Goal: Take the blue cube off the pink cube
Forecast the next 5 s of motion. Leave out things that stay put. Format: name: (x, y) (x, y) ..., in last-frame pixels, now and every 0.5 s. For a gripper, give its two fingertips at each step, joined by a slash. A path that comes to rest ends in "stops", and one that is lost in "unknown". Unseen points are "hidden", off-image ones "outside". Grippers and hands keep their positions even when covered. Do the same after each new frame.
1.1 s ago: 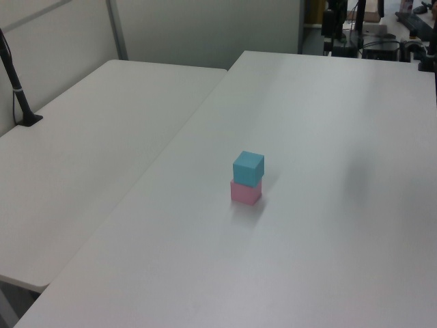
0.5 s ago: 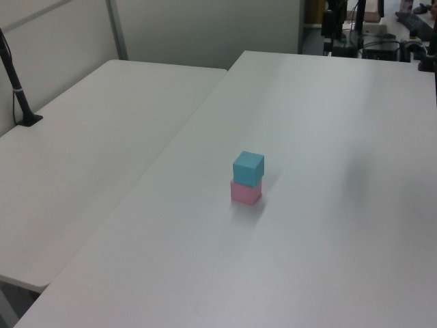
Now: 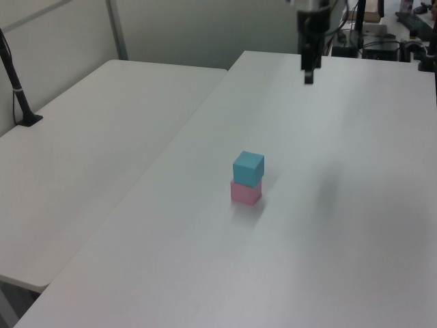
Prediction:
gripper: (316, 71)/(309, 85) (274, 117)/(263, 134) (255, 148)/(244, 167) (252, 157)/(240, 175) (247, 163)/(243, 169) (250, 158)/(240, 171) (252, 145)/(238, 163) (254, 144)/(240, 161) (256, 151)/(243, 170) (257, 159)/(244, 178) (253, 146)/(238, 162)

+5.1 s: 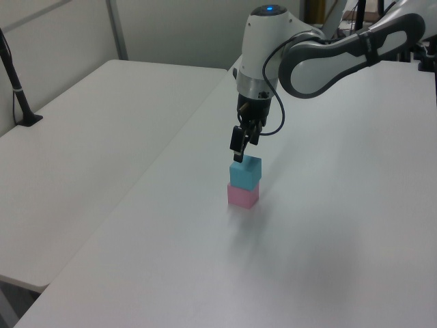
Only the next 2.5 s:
blue cube: (246, 172) (246, 172) (244, 167) (286, 139) (332, 130) (347, 135)
gripper: (253, 145)/(238, 161) (256, 159)/(242, 176) (251, 163)/(241, 175) (287, 129)/(282, 139) (341, 120)/(338, 131) (348, 120)/(344, 135)

